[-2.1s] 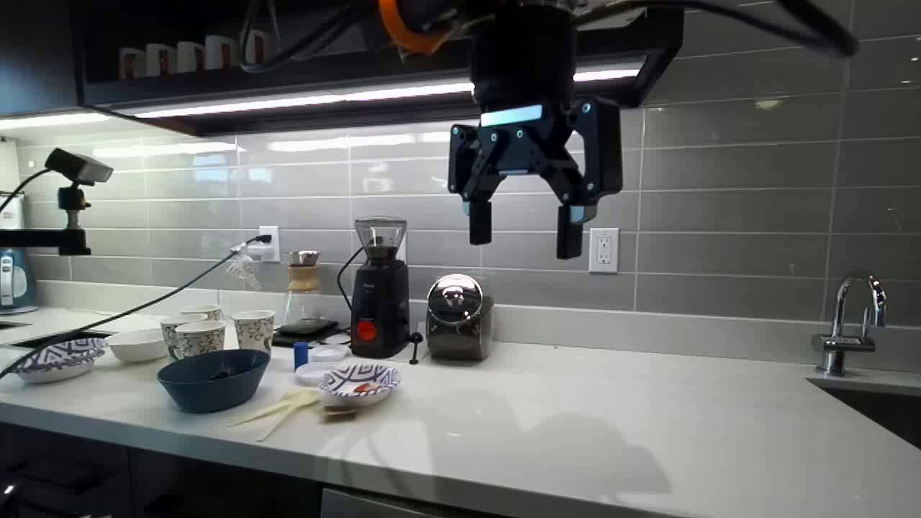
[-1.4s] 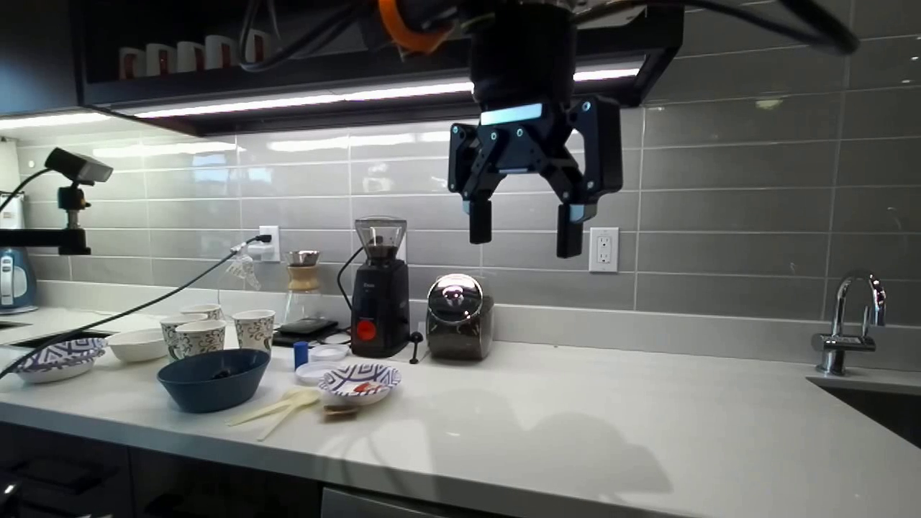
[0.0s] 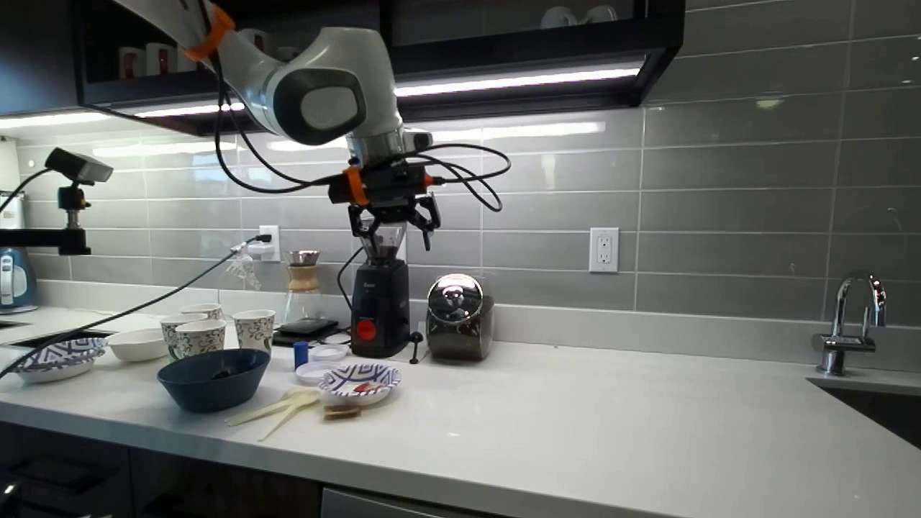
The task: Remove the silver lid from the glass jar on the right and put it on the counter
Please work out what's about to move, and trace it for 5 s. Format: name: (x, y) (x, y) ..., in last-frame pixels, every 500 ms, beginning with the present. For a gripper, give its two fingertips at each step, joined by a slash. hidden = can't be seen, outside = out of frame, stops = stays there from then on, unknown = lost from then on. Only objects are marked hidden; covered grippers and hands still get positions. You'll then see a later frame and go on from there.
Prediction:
gripper: (426, 248)/(380, 253) (444, 263)/(401, 268) (448, 267)/(406, 270) (454, 267)/(412, 271) (454, 282)/(415, 281) (460, 279)/(423, 277) (467, 283)/(430, 280) (470, 289)/(434, 287) (468, 294)/(437, 292) stops

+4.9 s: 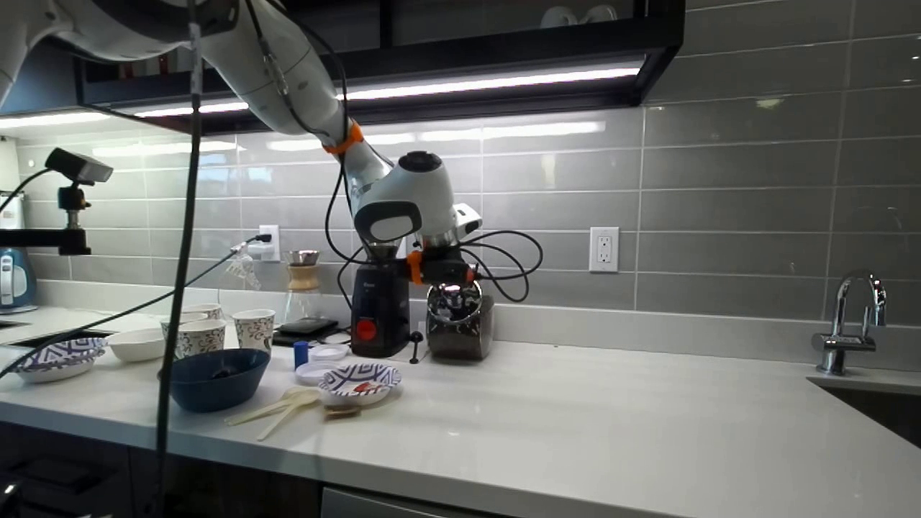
round silver lid: (455, 299) (455, 299) (455, 299) (455, 297) (455, 292) (459, 289) (497, 307) (490, 331) (501, 344) (520, 344) (525, 355)
gripper: (462, 296)/(442, 294) (462, 300)/(444, 298) (462, 300)/(444, 299) (462, 297)/(445, 296) (462, 291)/(445, 289) (464, 288)/(446, 286) (503, 302)/(483, 302) (497, 325)/(477, 323) (508, 338)/(489, 336) (527, 340)/(509, 336) (533, 353)/(516, 349)

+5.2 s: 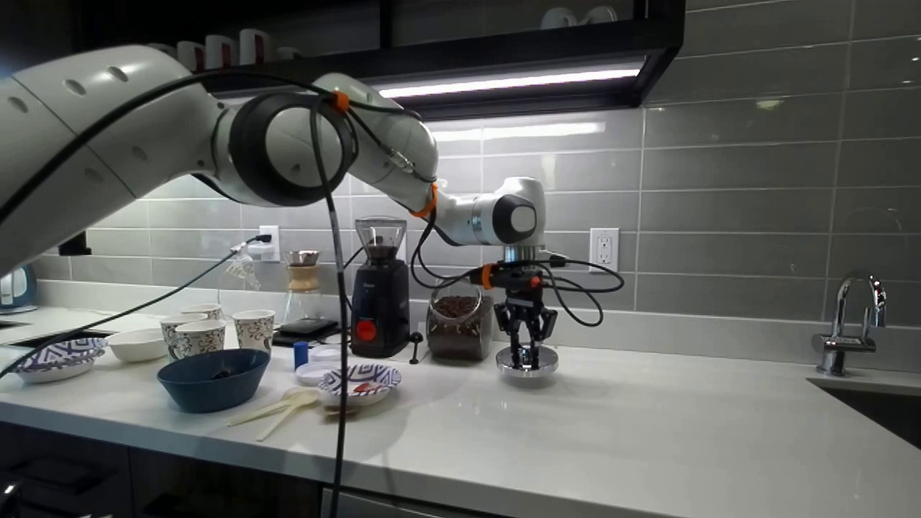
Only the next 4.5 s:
gripper: (534, 357)/(517, 353) (535, 362)/(518, 358) (536, 370)/(519, 365) (537, 370)/(520, 365) (537, 371)/(520, 367) (537, 374)/(520, 369) (546, 367)/(515, 359) (551, 324)/(514, 319) (548, 303)/(505, 298) (551, 288)/(504, 283)

